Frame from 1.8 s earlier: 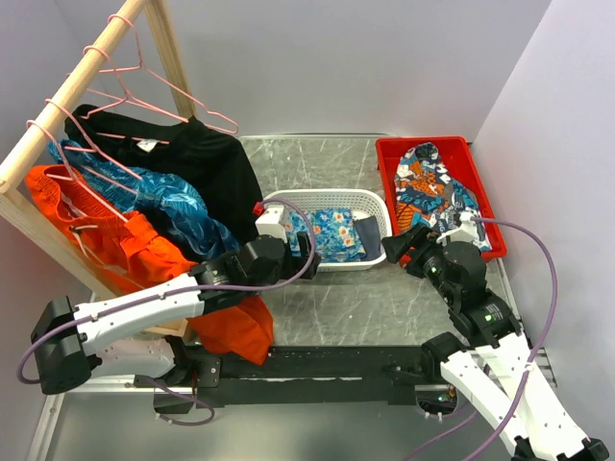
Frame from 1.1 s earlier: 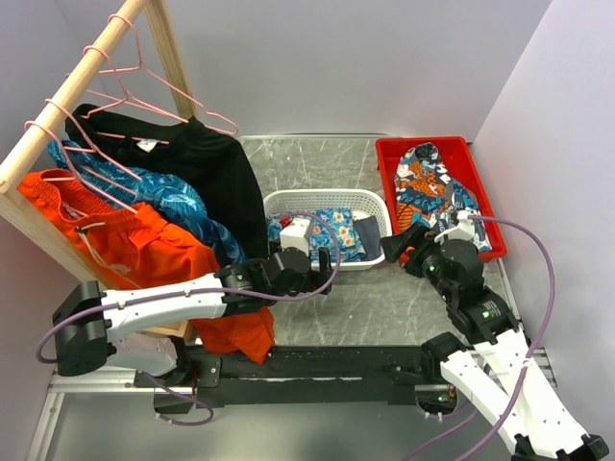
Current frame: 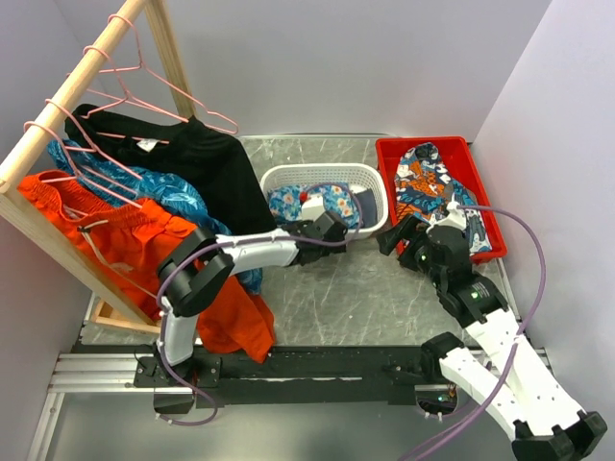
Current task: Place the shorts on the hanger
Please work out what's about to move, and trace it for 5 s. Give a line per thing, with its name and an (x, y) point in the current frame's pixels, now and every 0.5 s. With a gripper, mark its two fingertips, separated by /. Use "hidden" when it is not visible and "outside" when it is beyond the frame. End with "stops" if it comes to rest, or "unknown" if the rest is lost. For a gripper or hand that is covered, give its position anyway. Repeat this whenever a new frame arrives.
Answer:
white perforated basket: (324, 203) (317, 179) (314, 171) stops
blue and orange patterned shorts: (437, 202) (438, 204) (436, 210) (434, 213) (433, 213) (433, 213) (433, 213) (432, 209) (432, 198) (394, 222) (358, 251)
robot's left gripper: (307, 248)/(337, 244) (297, 220)/(325, 212) (293, 218)/(322, 215) (324, 227)/(357, 231) (304, 238)/(337, 240) (298, 232)/(332, 233) (294, 230)/(328, 230) (286, 229)/(319, 226) (282, 223)/(314, 218) (279, 200)/(312, 192) (272, 229)/(302, 224)
robot's right gripper: (379, 236)/(406, 248) (376, 226)/(404, 240) (402, 199)/(428, 219) (428, 183)/(445, 205) (428, 197)/(429, 199) (434, 180)/(437, 184) (424, 192)/(441, 209) (428, 200)/(428, 200) (428, 133)/(428, 133) (421, 99)/(421, 99) (327, 309)/(327, 309)

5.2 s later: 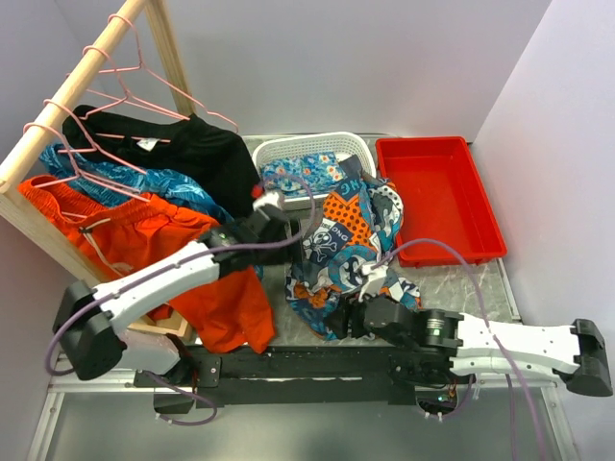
blue and orange patterned shorts: (350, 259) (352, 263) (354, 265) (354, 265) (356, 266) (366, 256) (371, 219) (368, 236) (365, 254) (363, 263) (363, 263)
robot's left gripper: (274, 256)/(304, 254) (286, 283)/(312, 287) (289, 290)/(317, 293) (310, 308)/(310, 308) (297, 305)/(297, 305) (302, 199)/(302, 199) (326, 166)/(326, 166) (332, 206)/(349, 209) (259, 108)/(285, 96) (167, 81)/(189, 58) (162, 90)/(182, 70)
robot's right gripper: (325, 317)/(342, 311) (359, 270)/(378, 272) (350, 277)/(375, 280) (350, 270)/(376, 276) (354, 252)/(354, 252) (409, 164)/(409, 164) (434, 163)/(434, 163) (412, 210)/(431, 227) (377, 201)/(402, 216) (363, 203)/(388, 214) (357, 211)/(381, 221)

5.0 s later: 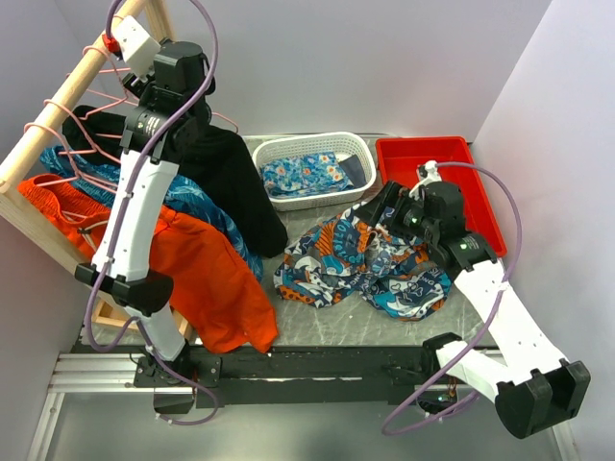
pink wire hanger: (150, 85) (150, 85) (150, 85) (150, 85) (151, 84) (156, 82) (167, 77) (189, 79) (234, 98) (289, 137) (308, 238)
robot's left gripper: (161, 90)/(182, 70) (150, 91)/(168, 70) (152, 93)/(169, 74) (161, 95)/(175, 79) (169, 90)/(175, 82) (175, 83)/(177, 81) (177, 72)/(178, 70) (200, 74)/(201, 73) (251, 89)/(252, 89) (304, 127)/(305, 127) (323, 242)/(323, 243)
robot's right gripper: (356, 212)/(381, 221) (353, 218)/(377, 228) (351, 220)/(376, 229) (351, 221)/(376, 229) (351, 221)/(376, 230) (351, 220)/(375, 228) (351, 218)/(375, 226) (351, 217)/(376, 226) (357, 215)/(383, 224) (374, 216)/(402, 225) (395, 240)/(421, 253)

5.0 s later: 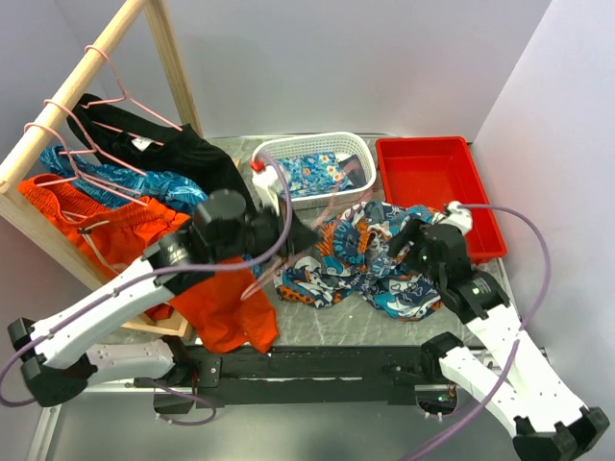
pink wire hanger: (307, 235) (309, 275) (325, 276) (314, 284) (312, 283) (327, 267) (341, 268) (339, 273) (343, 258) (347, 254) (356, 244)
robot's left gripper: (322, 237)/(323, 237) (320, 284)/(320, 285) (336, 286)/(337, 286) (322, 290)/(323, 290) (322, 289)/(323, 290) (336, 264)/(337, 264) (353, 271)/(353, 271) (351, 277)/(351, 278) (352, 261)/(353, 261) (357, 257)/(357, 257) (369, 247)/(370, 247)
robot's right gripper: (392, 240)/(419, 252) (405, 237)/(432, 254) (407, 233)/(412, 236) (381, 201)/(382, 202) (361, 195)/(386, 205) (378, 223)/(403, 233) (421, 224)/(423, 225) (417, 218)/(434, 228) (397, 224)/(415, 232) (407, 233)/(410, 234) (400, 198)/(400, 198)

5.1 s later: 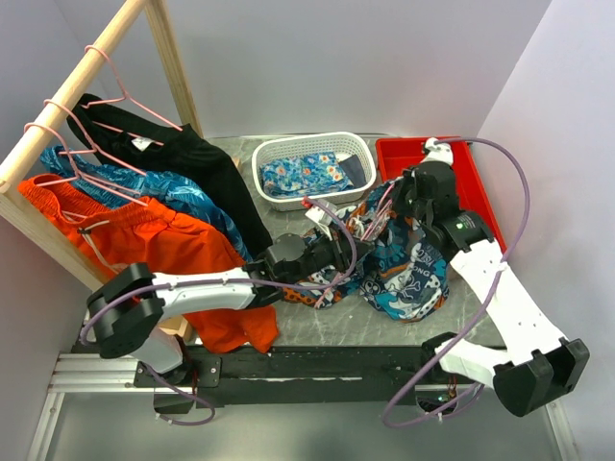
pink wire hanger: (357, 242) (363, 252) (373, 249) (382, 245) (386, 247) (389, 248) (396, 254) (398, 256) stops
robot's left gripper: (372, 245)/(373, 246) (380, 254)/(381, 254) (384, 247)/(384, 248) (390, 246)/(390, 246) (397, 248)/(398, 249) (399, 249)/(400, 250) (402, 249)/(406, 254) (370, 243)/(396, 257) (356, 246)/(380, 255) (344, 251)/(358, 253) (339, 263)/(357, 265)
robot's right gripper: (394, 194)/(394, 194) (399, 221)/(413, 227) (414, 217)/(432, 238) (433, 200)/(441, 224) (438, 199)/(445, 223) (432, 191)/(441, 215) (429, 213)/(429, 213) (432, 213)/(432, 213) (432, 210)/(432, 211) stops

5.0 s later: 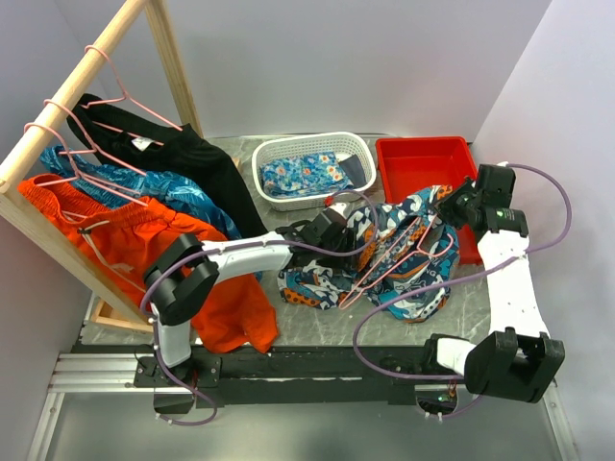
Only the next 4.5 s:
blue and orange patterned shorts: (372, 256) (373, 255) (374, 255) (376, 254) (381, 253) (383, 253) (384, 253) (385, 251) stops
pink wire hanger: (401, 257) (402, 258) (403, 259) (402, 255) (401, 241) (399, 237) stops
robot's left gripper: (339, 263)/(357, 265) (343, 262)/(362, 265) (352, 258)/(370, 263) (351, 270)/(352, 271) (340, 270)/(340, 270) (338, 274)/(338, 274) (333, 269)/(333, 269) (348, 255)/(359, 259) (340, 254)/(364, 269) (338, 289)/(354, 308)
robot's right gripper: (432, 207)/(432, 207) (433, 206)/(433, 207) (433, 206)/(433, 206) (438, 203)/(438, 203) (444, 196)/(444, 197) (450, 191)/(451, 192) (455, 194)/(456, 194) (431, 182)/(432, 182) (417, 181)/(417, 181) (413, 180)/(414, 181)

